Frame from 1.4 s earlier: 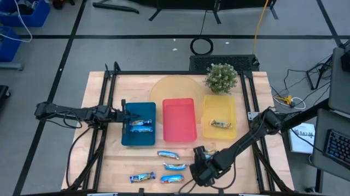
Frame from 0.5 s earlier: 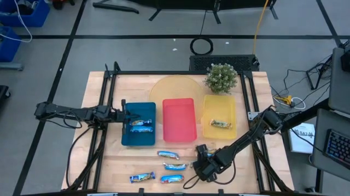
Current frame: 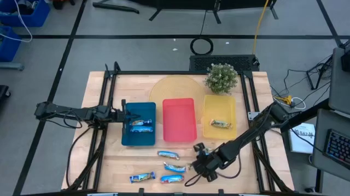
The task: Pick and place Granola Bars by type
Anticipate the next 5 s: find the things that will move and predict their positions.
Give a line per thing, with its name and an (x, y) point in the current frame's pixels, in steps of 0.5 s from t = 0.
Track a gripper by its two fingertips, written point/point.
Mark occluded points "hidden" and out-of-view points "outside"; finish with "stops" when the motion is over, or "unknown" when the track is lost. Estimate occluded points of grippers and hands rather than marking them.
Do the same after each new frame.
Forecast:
green and gold granola bar: (197, 166) (203, 149) (208, 131) (214, 114) hidden (218, 117) (218, 117) hidden hidden (218, 117) (218, 117)
robot's right gripper: (196, 165)/(196, 163) (200, 143)/(199, 142) (214, 122)/(213, 121) (213, 116)/(213, 115) (216, 113)/(216, 113) (218, 113)/(218, 112) (218, 115)/(218, 114) (218, 115)/(218, 114) (219, 117)/(219, 115) (219, 111)/(219, 108) (223, 106)/(223, 106)

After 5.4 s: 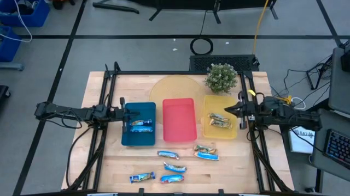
blue and yellow granola bar: (142, 177) (142, 177) (142, 177) (142, 177) hidden hidden hidden hidden (144, 149) (140, 141) (139, 123)
robot's left gripper: (141, 113)/(141, 114) (140, 108)/(140, 108) (140, 107)/(140, 107) (146, 144)/(146, 144) (146, 169)/(147, 178) (146, 170)/(146, 183) (147, 169)/(147, 179) (144, 176)/(144, 178) (145, 159)/(144, 161) (141, 143)/(140, 145) (142, 124)/(142, 126)

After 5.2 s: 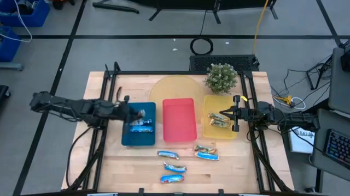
robot's left gripper: (144, 115)/(144, 116) (147, 114)/(147, 116) (143, 117)/(143, 119) (143, 119)/(143, 124) (146, 118)/(146, 118) (143, 119)/(143, 119) (144, 114)/(144, 115) (144, 111)/(144, 112) stops
robot's right gripper: (220, 112)/(220, 112) (220, 112)/(220, 112) (220, 112)/(220, 112) (220, 113)/(220, 113) (219, 113)/(219, 113) (219, 111)/(219, 111) (218, 108)/(218, 108) (208, 110)/(208, 110) (199, 151)/(199, 142) (205, 161)/(205, 153) (205, 160)/(205, 152)

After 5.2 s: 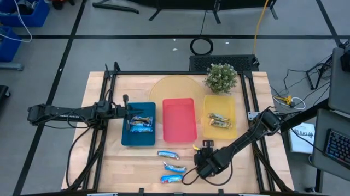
blue granola bar: hidden hidden (210, 140) (221, 116) (219, 116) (218, 118) stops
robot's left gripper: (144, 110)/(144, 112) (144, 110)/(144, 112) (144, 110)/(144, 112) (144, 110)/(144, 112) (144, 110)/(144, 112) (144, 110)/(144, 112) (143, 109)/(143, 111) (157, 125)/(156, 129) (164, 151)/(162, 161) (164, 149)/(163, 158) (164, 148)/(163, 157)
robot's right gripper: (206, 158)/(206, 153) (205, 156)/(205, 155) (204, 148)/(203, 147) (219, 116)/(219, 115) (214, 116)/(214, 116) (216, 121)/(217, 120) (210, 116)/(212, 110) (204, 116)/(205, 110) (209, 113)/(209, 112) stops

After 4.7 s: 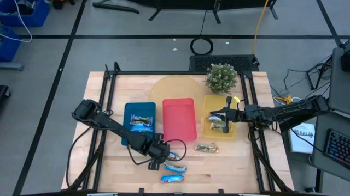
blue and silver granola bar: (168, 155) (168, 154) (168, 153) (173, 140) (178, 128) (180, 119) (183, 123) stops
robot's left gripper: (164, 149)/(163, 158) (165, 149)/(164, 158) (166, 149)/(164, 157) (163, 158)/(162, 160) (173, 134)/(173, 135) (176, 121)/(176, 122) (178, 122)/(178, 126) (152, 110)/(152, 114) (141, 114)/(141, 114) (141, 112)/(141, 112) (140, 110)/(141, 112)
robot's right gripper: (210, 112)/(210, 112) (210, 112)/(210, 112) (210, 112)/(210, 112) (210, 112)/(210, 112) (210, 112)/(210, 112) (210, 112)/(210, 112) (210, 112)/(210, 112) (210, 112)/(210, 112) (210, 112)/(210, 112) (206, 116)/(206, 116) (204, 153)/(204, 147)

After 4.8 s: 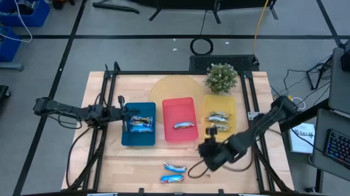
green and gold granola bar: hidden hidden hidden hidden hidden (213, 128) (214, 119) (217, 118) (218, 121) stops
robot's left gripper: (141, 111)/(141, 112) (141, 111)/(141, 111) (140, 110)/(141, 112) (141, 112)/(141, 113) (141, 112)/(141, 113) (141, 112)/(141, 113) (141, 112)/(141, 114) (141, 112)/(141, 114) (141, 113)/(141, 114) (141, 113)/(141, 114) (141, 121)/(141, 123)
robot's right gripper: (202, 146)/(202, 143) (206, 154)/(206, 146) (208, 153)/(208, 145) (208, 152)/(208, 149) (207, 151)/(207, 149) (208, 135)/(208, 134) (215, 119)/(215, 118) (219, 119)/(219, 118) (219, 121)/(221, 117) (209, 112)/(210, 105) (214, 113)/(214, 113)

